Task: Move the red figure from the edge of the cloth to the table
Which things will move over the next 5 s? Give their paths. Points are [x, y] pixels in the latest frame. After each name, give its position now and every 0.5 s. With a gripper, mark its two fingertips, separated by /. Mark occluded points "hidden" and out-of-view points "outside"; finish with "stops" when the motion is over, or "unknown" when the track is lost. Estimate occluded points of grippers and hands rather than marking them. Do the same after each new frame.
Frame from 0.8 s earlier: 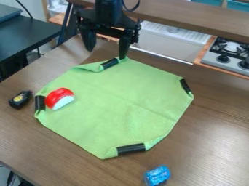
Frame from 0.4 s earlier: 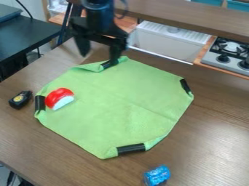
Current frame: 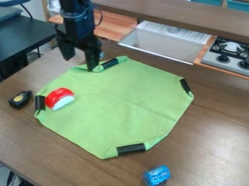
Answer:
red and white toy sushi: [60, 99] [60, 99] [60, 99] [60, 99] [60, 99] [71, 97] [112, 101] [153, 106] [192, 114] [208, 121] [211, 123]
black robot gripper: [67, 60]/[91, 71] [58, 72]/[78, 86] [51, 84]/[69, 99] [48, 90]/[66, 105] [50, 98]/[61, 107] [61, 94]/[73, 104] [102, 99]/[116, 109] [144, 104]/[159, 114] [182, 112]/[199, 123] [195, 116]/[217, 130] [191, 108]/[219, 124]

